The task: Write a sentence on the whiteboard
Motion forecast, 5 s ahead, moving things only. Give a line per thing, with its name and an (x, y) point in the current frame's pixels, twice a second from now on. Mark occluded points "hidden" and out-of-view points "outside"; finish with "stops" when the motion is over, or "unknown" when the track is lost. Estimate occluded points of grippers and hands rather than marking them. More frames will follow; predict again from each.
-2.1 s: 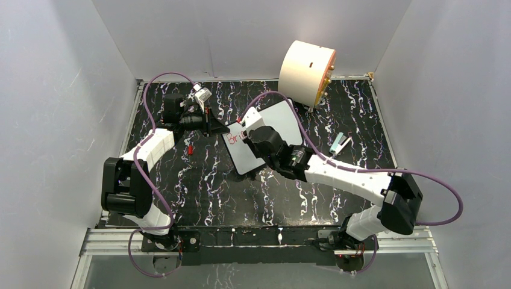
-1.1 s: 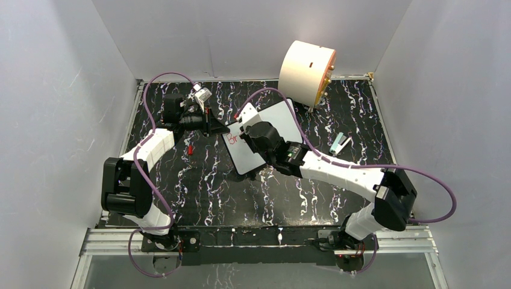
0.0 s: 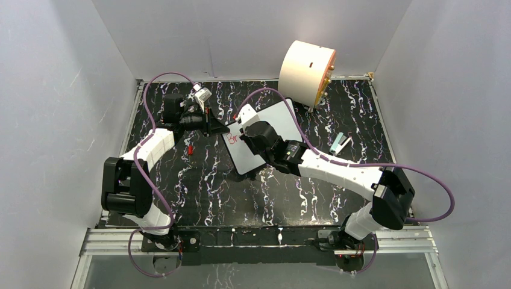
red marker: (239, 127) (240, 129) (241, 129) (241, 129) (241, 128) (243, 128) (244, 129) (247, 128) stops

